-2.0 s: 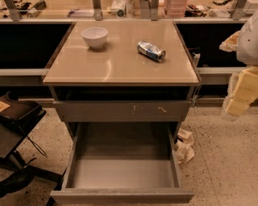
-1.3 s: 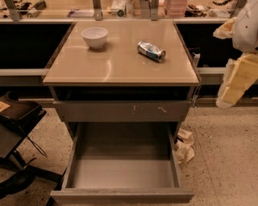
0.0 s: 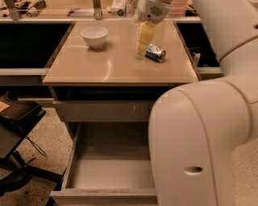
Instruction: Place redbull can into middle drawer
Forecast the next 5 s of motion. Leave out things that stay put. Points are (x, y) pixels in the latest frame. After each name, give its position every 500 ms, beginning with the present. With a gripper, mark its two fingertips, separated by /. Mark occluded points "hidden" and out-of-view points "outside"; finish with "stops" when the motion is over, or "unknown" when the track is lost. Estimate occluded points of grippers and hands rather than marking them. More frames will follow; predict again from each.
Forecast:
Red Bull can: (151, 51) (151, 51) (151, 51) (151, 51) (151, 51) (151, 51) (151, 51) (151, 51) (150, 51) (147, 52) (144, 54)
robot gripper with yellow fingers: (139, 58)/(132, 22) (136, 53)/(130, 15) (141, 51)/(141, 14) (153, 53)/(160, 19) (153, 55)/(159, 21) (147, 58)/(158, 27) (146, 61)/(159, 31) (143, 63)/(154, 33) (139, 67)/(149, 39) (137, 69)/(146, 43) (137, 68)/(143, 48)

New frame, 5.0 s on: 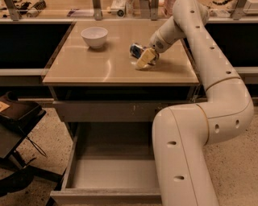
Red Bull can: (144, 54) (142, 56) (146, 57) (154, 56) (161, 56) (160, 55) (171, 47) (176, 45) (180, 45) (184, 45) (183, 48)
robot gripper with yellow fingers: (137, 68)/(143, 48) (137, 66)/(142, 52) (143, 66)/(147, 52) (150, 65)/(155, 52) (158, 64)/(162, 51) (157, 64)/(161, 49) (169, 59)/(172, 41) (173, 58)/(176, 38) (176, 58)/(179, 37) (179, 60)/(182, 37) (177, 64)/(181, 37)

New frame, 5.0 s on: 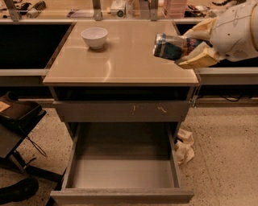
Red Bull can: (183, 48) (181, 69) (174, 98) (168, 106) (149, 130) (137, 148) (137, 151) (134, 157) (133, 162) stops
robot gripper with yellow fingers: (177, 64)/(181, 37) (176, 82)/(180, 60) (170, 109)/(175, 91) (164, 117)/(170, 99) (146, 140)/(151, 124) (136, 157)/(140, 142) (135, 159)/(140, 145) (132, 165)/(137, 151) (130, 169)/(135, 156) stops

